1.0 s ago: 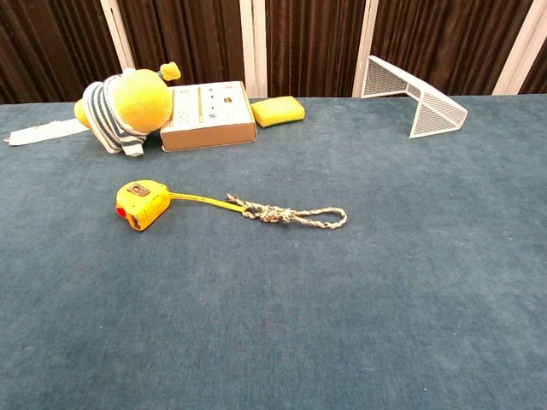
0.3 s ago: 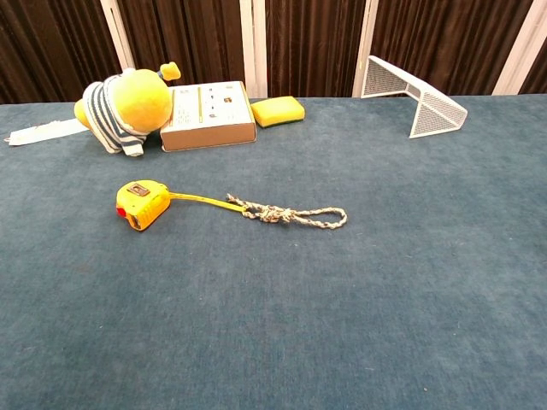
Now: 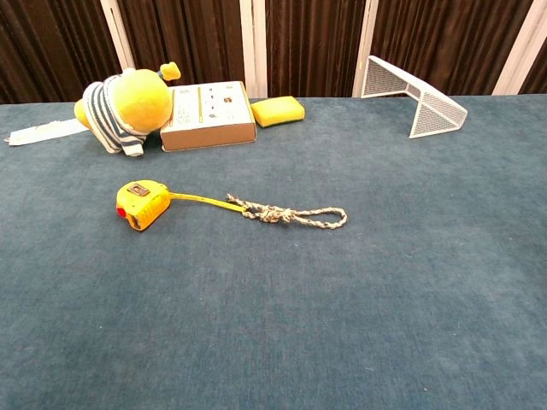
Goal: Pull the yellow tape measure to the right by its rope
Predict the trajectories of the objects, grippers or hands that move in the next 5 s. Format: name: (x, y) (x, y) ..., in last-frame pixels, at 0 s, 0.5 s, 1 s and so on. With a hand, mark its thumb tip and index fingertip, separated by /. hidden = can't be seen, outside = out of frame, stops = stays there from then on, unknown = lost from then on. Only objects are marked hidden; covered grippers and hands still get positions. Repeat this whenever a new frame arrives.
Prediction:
yellow tape measure: (144, 204) (144, 204) (144, 204) (144, 204) (144, 204) (144, 204) (144, 204) (144, 204) (144, 204) (161, 204) (213, 208)
knotted beige rope: (287, 214) (287, 214) (287, 214) (287, 214) (287, 214) (287, 214) (287, 214) (288, 214) (290, 213) (317, 194) (368, 171)
white and black robot hand: outside (447, 200)/(421, 149) (349, 229)/(338, 197) (345, 222)/(339, 201) (342, 224)/(339, 205) (332, 230)/(332, 211) (332, 230)/(332, 218) (332, 230)/(334, 220) (336, 224)/(338, 216) (369, 191)/(372, 186) (427, 160)/(430, 154)

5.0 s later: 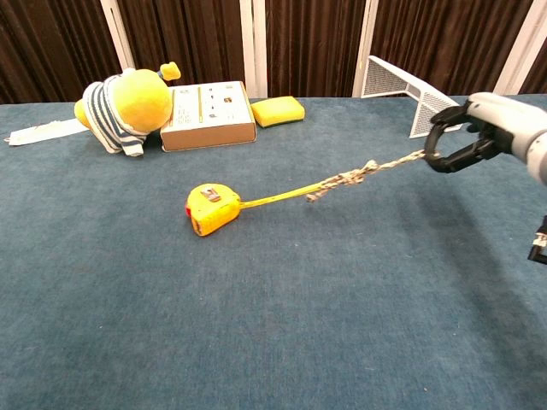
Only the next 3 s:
yellow tape measure: (213, 208) (297, 208) (385, 201) (449, 197) (489, 196) (505, 196) (505, 196)
knotted beige rope: (368, 171) (441, 149) (514, 140) (541, 143) hidden hidden hidden
white and black robot hand: (427, 160)/(430, 154) (506, 123)/(509, 118) outside outside outside outside outside

